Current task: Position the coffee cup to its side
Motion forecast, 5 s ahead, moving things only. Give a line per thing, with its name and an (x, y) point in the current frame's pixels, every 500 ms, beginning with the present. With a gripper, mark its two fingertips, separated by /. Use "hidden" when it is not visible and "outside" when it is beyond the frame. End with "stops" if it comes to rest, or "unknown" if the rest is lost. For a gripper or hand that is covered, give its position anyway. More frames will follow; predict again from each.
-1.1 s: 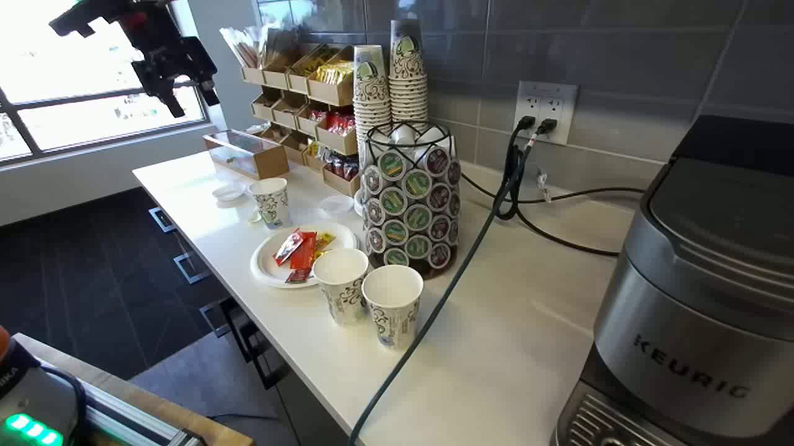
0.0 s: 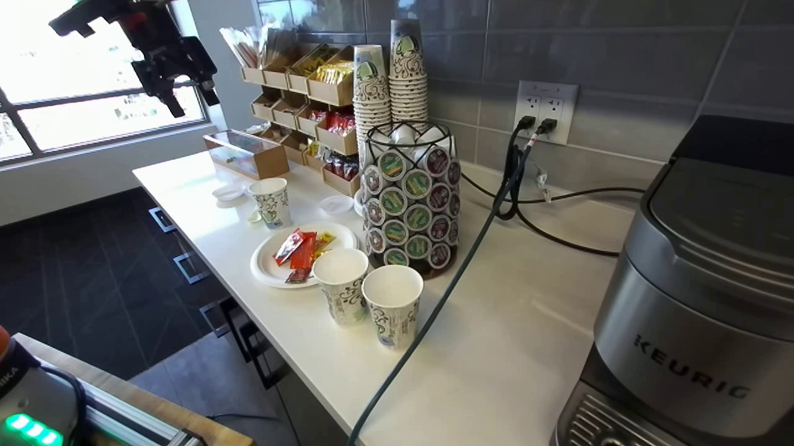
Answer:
gripper: (216, 105)/(184, 117) (216, 105)/(184, 117) (216, 105)/(184, 117) (216, 105)/(184, 117) (216, 105)/(184, 117) (215, 107)/(183, 118) (222, 145)/(195, 146) (240, 160)/(214, 156) (256, 172)/(231, 169) (265, 184)/(248, 183) (266, 186)/(257, 186)

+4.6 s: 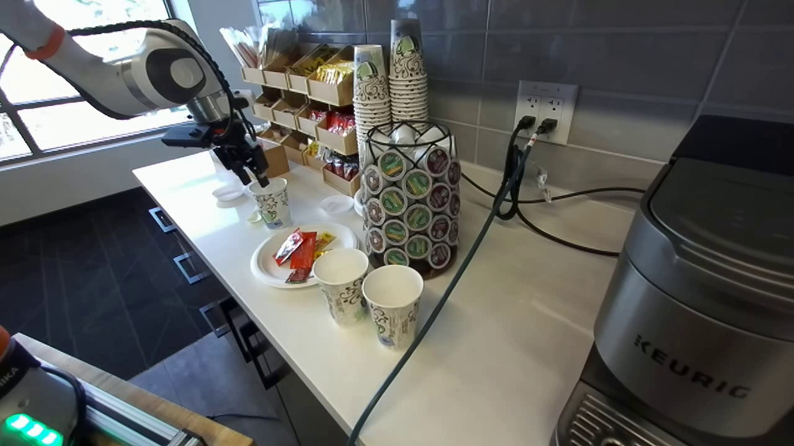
patterned paper coffee cup: (272, 202) (265, 193) (258, 183) (249, 172) (249, 157) (253, 150) (268, 164) (283, 178) (294, 182) (301, 186) (302, 187)
gripper: (266, 184)/(250, 183) (265, 187)/(259, 186) (260, 169)/(259, 169) (240, 157)/(240, 156) (248, 138)/(247, 136) (249, 134)/(248, 132) (265, 148)/(264, 147) (285, 167)/(284, 166) (295, 168)/(291, 159) (316, 156)/(302, 136) (307, 189)/(290, 172)

